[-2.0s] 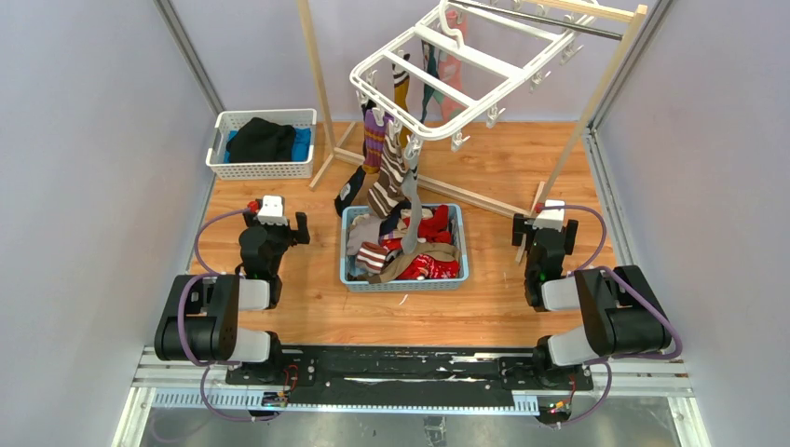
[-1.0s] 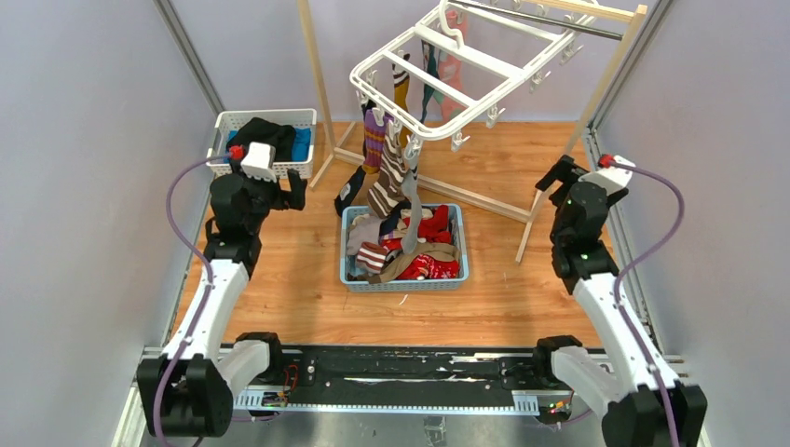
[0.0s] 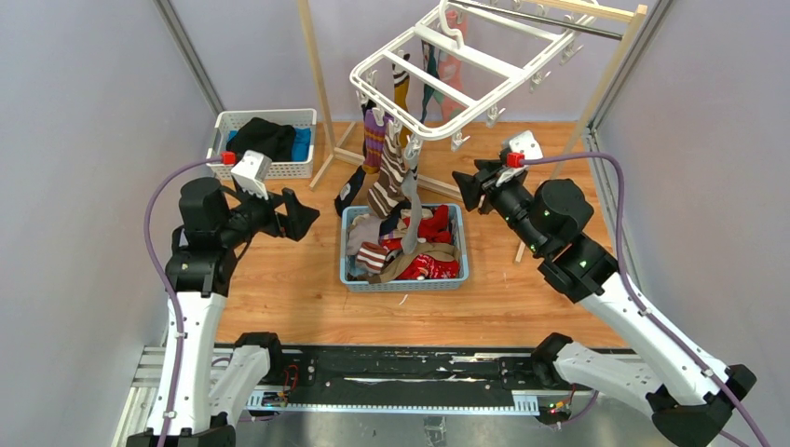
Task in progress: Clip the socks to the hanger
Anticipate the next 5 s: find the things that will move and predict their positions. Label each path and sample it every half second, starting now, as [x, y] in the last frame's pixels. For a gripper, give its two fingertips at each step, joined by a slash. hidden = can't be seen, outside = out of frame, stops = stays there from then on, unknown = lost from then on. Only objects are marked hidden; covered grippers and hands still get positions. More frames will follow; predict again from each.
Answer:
plain grey sock: [411, 205] [411, 205] [411, 205] [411, 205] [411, 205] [411, 205] [411, 205] [406, 204] [392, 200] [385, 197] [381, 197]
robot's left gripper: [286, 199]/[319, 210] [293, 200]/[324, 214] [298, 201]/[326, 218] [300, 201]/[327, 220] [301, 202]/[328, 221] [305, 202]/[330, 223] [307, 204]/[331, 225] [315, 191]/[338, 216] [339, 163]/[361, 189] [378, 138]/[400, 157] [382, 136]/[401, 148]
robot's right gripper: [453, 171]/[472, 160] [445, 159]/[455, 152] [441, 148]/[447, 143] [436, 154]/[454, 144] [442, 154]/[454, 146] [439, 150]/[451, 142] [444, 145]/[449, 142] [430, 152]/[435, 149] [391, 157]/[396, 154] [384, 156]/[388, 154] [384, 157]/[389, 154]

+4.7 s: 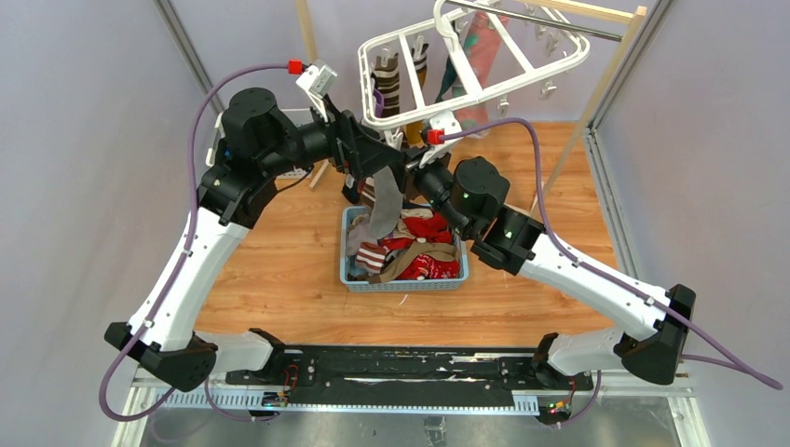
robot's left gripper: [379, 135]/[401, 150] [383, 136]/[402, 146] [390, 128]/[406, 136] [389, 126]/[405, 135] [385, 130]/[402, 141] [385, 131]/[401, 143] [386, 132]/[401, 143] stops
robot's right gripper: [385, 156]/[390, 153] [382, 158]/[386, 155] [375, 172]/[375, 171] [390, 178]/[398, 173] [399, 197]/[428, 177] [395, 168]/[414, 154] [394, 150]/[410, 139] [395, 139]/[404, 134] [393, 139]/[403, 133] [395, 137]/[400, 134] [388, 142]/[393, 139]

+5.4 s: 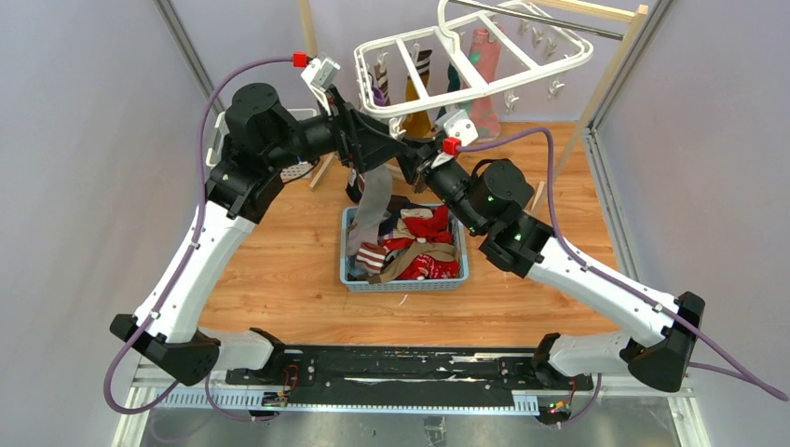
plain grey sock: [372, 196] [371, 191] [369, 180] [366, 174] stops
robot's left gripper: [391, 130]/[407, 145] [387, 120]/[403, 132] [392, 118]/[403, 123] [392, 114]/[397, 115] [387, 113]/[392, 114] [386, 114]/[391, 114] [378, 120]/[384, 120] stops
robot's right gripper: [388, 141]/[393, 138] [385, 139]/[390, 135] [382, 138]/[387, 135] [380, 165]/[398, 154] [384, 153]/[403, 142] [372, 137]/[392, 127] [389, 209]/[410, 192] [375, 268]/[385, 259] [374, 262]/[381, 257] [377, 261]/[388, 254] [379, 261]/[389, 255]

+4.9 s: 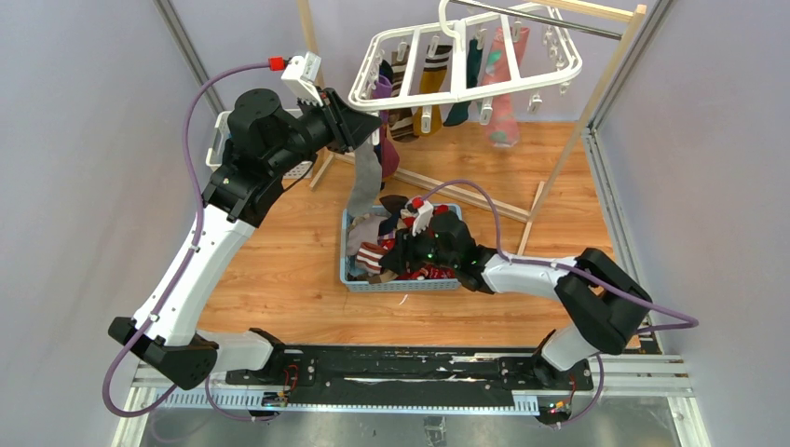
taupe sock with red-and-white striped cuff: [367, 243] [365, 243] [366, 238] [378, 224] [398, 220] [391, 190] [387, 184] [383, 182] [379, 182] stops
robot's right gripper: [379, 261]/[390, 254] [374, 258]/[377, 256] [375, 243]/[376, 243] [391, 209]/[392, 209] [396, 192]/[397, 192] [396, 171]/[397, 170] [389, 159]/[390, 159] [380, 156]/[380, 156] [376, 153]/[377, 152] stops

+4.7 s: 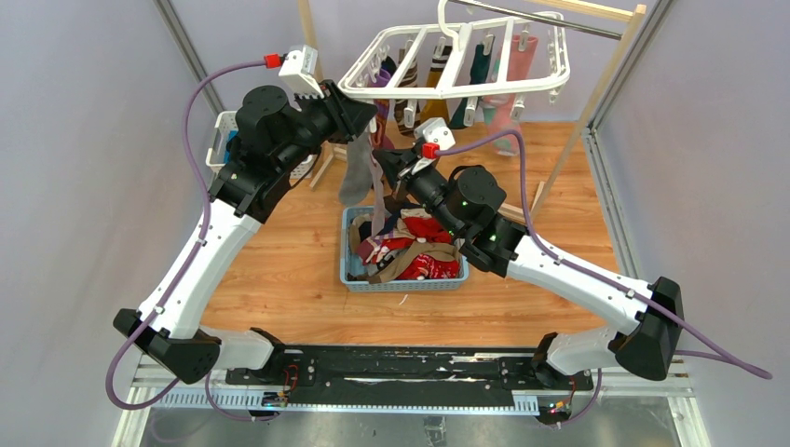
white clip hanger: [457, 62] [457, 62] [457, 62] [457, 62] [457, 62] [457, 62] [458, 62] [461, 62] [466, 62] [472, 62] [473, 61]
taupe sock with red-and-white striped cuff: [377, 180] [372, 180] [368, 180] [366, 178] [369, 177] [379, 177] [381, 176] [379, 174] [382, 169] [397, 180] [407, 186]
plain grey sock: [357, 164] [355, 164] [352, 163] [352, 163] [352, 163] [352, 163] [352, 163] [356, 169] [365, 175] [379, 186] [376, 190]
robot's left gripper: [369, 105]/[375, 105] [368, 105]/[375, 105] [368, 104]/[375, 104] [368, 104]/[375, 104] [368, 103]/[374, 103] [366, 104]/[373, 104] [365, 103]/[371, 103] [355, 102]/[378, 103] [345, 107]/[373, 109] [349, 118]/[375, 125] [362, 135]/[383, 147]
robot's right gripper: [373, 150]/[373, 150] [369, 148]/[369, 148] [363, 145]/[363, 145] [364, 142]/[365, 141] [371, 138]/[371, 137] [379, 140]/[380, 139] [380, 140]/[380, 139] [380, 140]/[381, 140] [374, 170]/[397, 152] [435, 151]/[460, 139] [441, 133]/[459, 122]

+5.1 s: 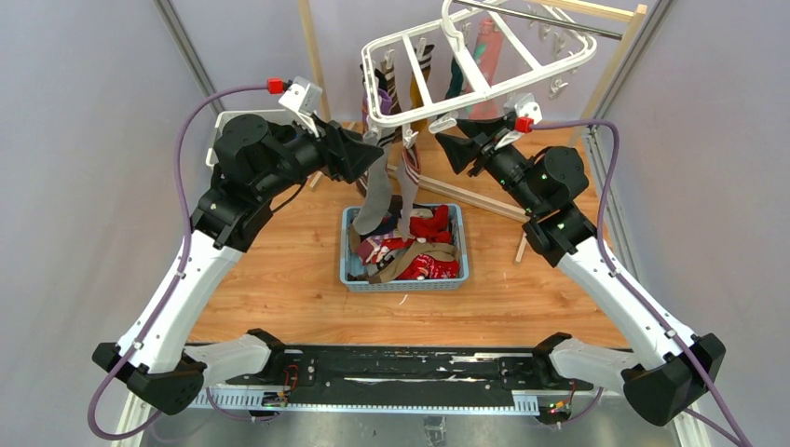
white clip hanger: [473, 61] [473, 62] [473, 62] [471, 64] [456, 65] stops
taupe sock with red-and-white striped cuff: [409, 186] [413, 189] [411, 187] [395, 183] [368, 168] [375, 175] [366, 166] [360, 165] [355, 167] stops
plain grey sock: [374, 190] [390, 194] [388, 192] [375, 187] [344, 167] [354, 170] [346, 165] [340, 164] stops
robot's left gripper: [362, 136]/[383, 148] [363, 137]/[384, 149] [363, 135]/[383, 147] [362, 131]/[384, 143] [372, 117]/[396, 128] [385, 117]/[404, 125] [396, 117]/[402, 119] [394, 114]/[398, 115] [384, 112]/[389, 113] stops
robot's right gripper: [438, 132]/[456, 120] [438, 132]/[451, 122] [442, 130]/[447, 126] [417, 134]/[422, 131] [383, 128]/[388, 124] [381, 129]/[387, 126] [380, 130]/[385, 127] [390, 159]/[407, 149] [413, 202]/[431, 192] [403, 243]/[421, 231] [411, 230]/[413, 229]

